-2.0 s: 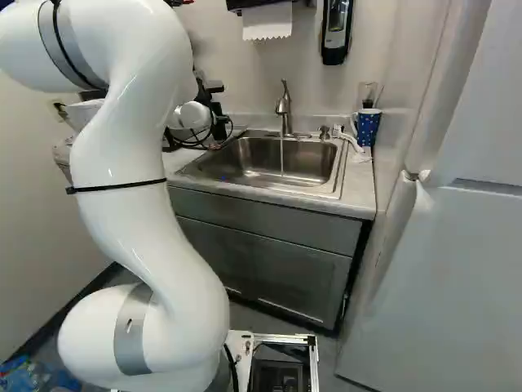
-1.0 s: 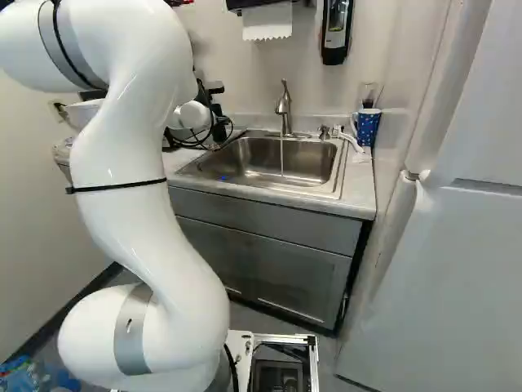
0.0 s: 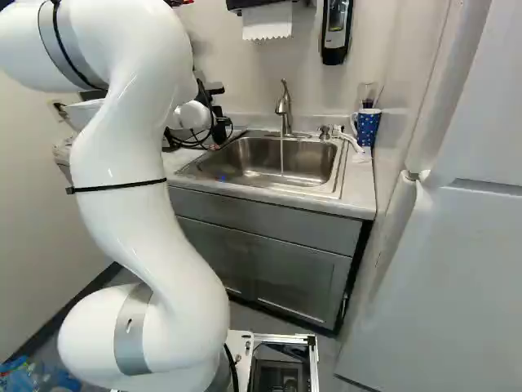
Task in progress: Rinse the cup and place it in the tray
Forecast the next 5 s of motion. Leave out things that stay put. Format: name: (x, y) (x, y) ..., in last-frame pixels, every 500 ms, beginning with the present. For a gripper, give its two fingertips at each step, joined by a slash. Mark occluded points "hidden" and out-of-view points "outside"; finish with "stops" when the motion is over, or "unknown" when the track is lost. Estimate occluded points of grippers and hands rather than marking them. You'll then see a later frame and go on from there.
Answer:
robot gripper: (205, 120)/(228, 121) (200, 119)/(232, 120) (199, 115)/(232, 116) (198, 107)/(231, 109) (197, 99)/(229, 100) (195, 90)/(228, 92) (198, 84)/(231, 85) (205, 82)/(238, 84) (212, 80)/(246, 82) (222, 78)/(256, 80) (232, 75)/(265, 77)

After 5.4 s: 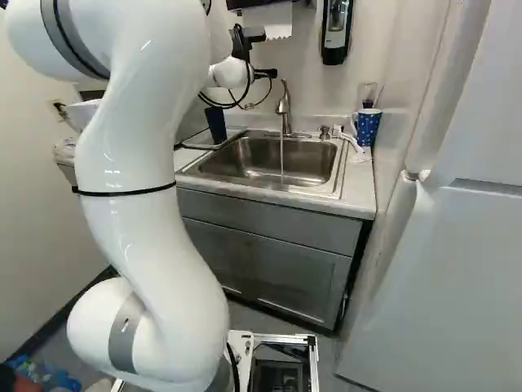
robot gripper: (240, 73)/(273, 75) (244, 73)/(278, 75) (247, 73)/(282, 76) (250, 74)/(285, 76) (250, 74)/(285, 76) (250, 75)/(285, 77) (250, 76)/(285, 79) (249, 77)/(285, 81) (248, 77)/(285, 80) (250, 77)/(288, 79) (252, 78)/(292, 80)

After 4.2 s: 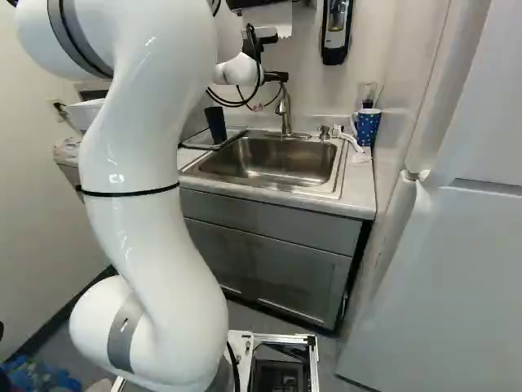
robot gripper: (248, 76)/(285, 79) (251, 77)/(289, 80) (253, 78)/(294, 80) (252, 84)/(294, 85) (249, 92)/(292, 93) (246, 109)/(286, 105) (244, 118)/(283, 113) (244, 118)/(283, 113) (243, 112)/(283, 107) (243, 94)/(283, 88) (241, 75)/(280, 70)

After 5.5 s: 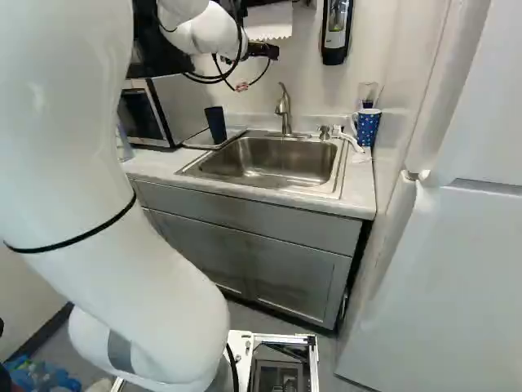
robot gripper: (237, 60)/(275, 56) (237, 59)/(274, 55) (238, 60)/(275, 56) (240, 60)/(276, 56) (242, 62)/(278, 57) (243, 68)/(278, 63) (243, 74)/(279, 69) (243, 79)/(279, 74) stops

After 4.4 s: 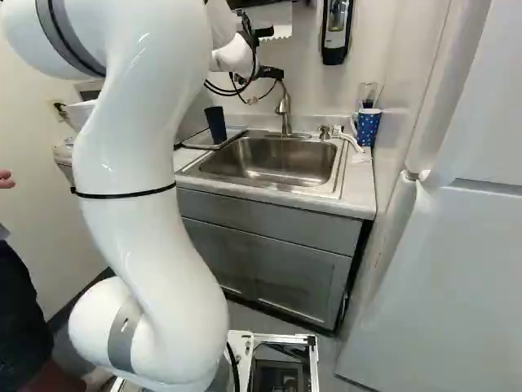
robot gripper: (245, 82)/(280, 78) (245, 82)/(280, 77) (246, 81)/(280, 76) (246, 81)/(281, 76) (247, 84)/(281, 79) (247, 86)/(281, 81) (247, 87)/(281, 82) (247, 87)/(281, 82) (251, 83)/(287, 79) (256, 78)/(293, 75) (259, 77)/(298, 74)

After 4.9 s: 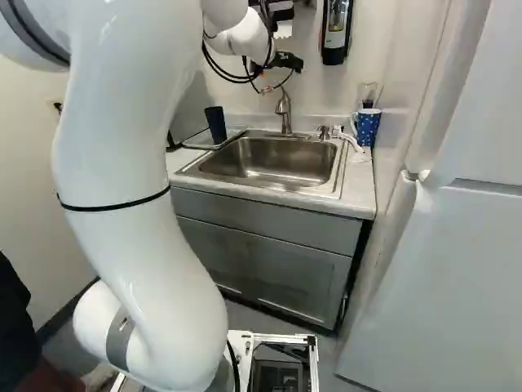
robot gripper: (260, 74)/(299, 71) (257, 86)/(297, 84) (253, 97)/(296, 96) (251, 108)/(293, 107) (249, 117)/(291, 117) (247, 126)/(288, 127) stops

